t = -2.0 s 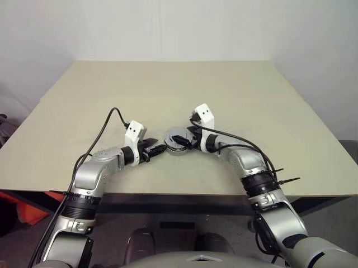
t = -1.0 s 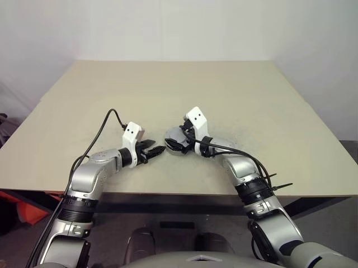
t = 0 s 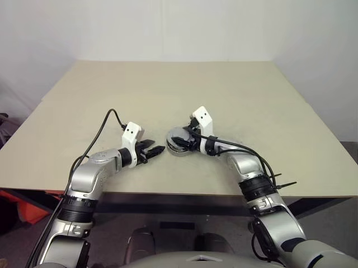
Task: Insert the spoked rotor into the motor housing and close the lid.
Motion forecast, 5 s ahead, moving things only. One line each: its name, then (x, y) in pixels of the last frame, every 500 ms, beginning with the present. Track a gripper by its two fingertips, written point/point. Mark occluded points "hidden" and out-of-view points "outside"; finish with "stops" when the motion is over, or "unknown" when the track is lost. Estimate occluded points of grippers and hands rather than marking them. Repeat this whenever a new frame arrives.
left gripper: (166, 147)/(155, 141) (165, 147)/(155, 141) (165, 147)/(155, 141) (164, 146)/(154, 141) (164, 147)/(153, 141) (164, 147)/(153, 142) (166, 146)/(155, 142) (168, 143)/(160, 144) (170, 139)/(164, 146) (172, 137)/(167, 148) (172, 137)/(168, 148)
right gripper: (171, 138)/(183, 128) (171, 140)/(182, 129) (172, 142)/(182, 130) (171, 143)/(181, 131) (171, 143)/(181, 131) (171, 143)/(181, 131) (170, 142)/(181, 131) (170, 143)/(182, 130) (171, 143)/(183, 129) (175, 139)/(188, 128) (189, 131)/(202, 128)

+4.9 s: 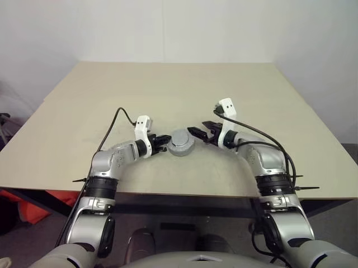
gray round lid: (181, 140) (182, 141) (180, 141) (179, 141) (178, 140) (178, 136) (171, 109) (161, 110) (151, 114) (141, 119) (125, 123)
gray round motor housing: (181, 144) (182, 145) (180, 145) (179, 145) (178, 144) (178, 140) (171, 113) (161, 114) (151, 118) (142, 122) (125, 127)
left gripper: (172, 137)/(167, 148) (174, 137)/(169, 148) (172, 137)/(168, 149) (170, 137)/(166, 149) (168, 137)/(165, 149) (160, 131)/(157, 142) (149, 117)/(144, 131) (153, 107)/(154, 123) (146, 108)/(147, 124) (138, 111)/(139, 126) (121, 113)/(124, 128)
right gripper: (187, 128)/(201, 122) (197, 138)/(203, 144) (183, 135)/(191, 145) (175, 135)/(184, 146) (177, 136)/(185, 145) (179, 130)/(186, 141) (173, 104)/(178, 117) (163, 104)/(169, 117) (166, 104)/(174, 117) (171, 103)/(179, 117) (174, 103)/(182, 117)

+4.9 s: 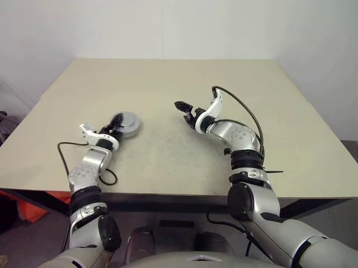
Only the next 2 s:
gray round lid: (126, 123) (119, 127) (115, 128) stops
gray round motor housing: (126, 126) (119, 130) (116, 131) stops
left gripper: (122, 113)/(125, 128) (114, 113)/(118, 129) (85, 103)/(88, 122) (142, 113)/(129, 113) (172, 129)/(157, 117)
right gripper: (174, 103)/(182, 117) (171, 106)/(180, 119) (167, 108)/(177, 121) (185, 117)/(198, 113) (198, 127)/(211, 116)

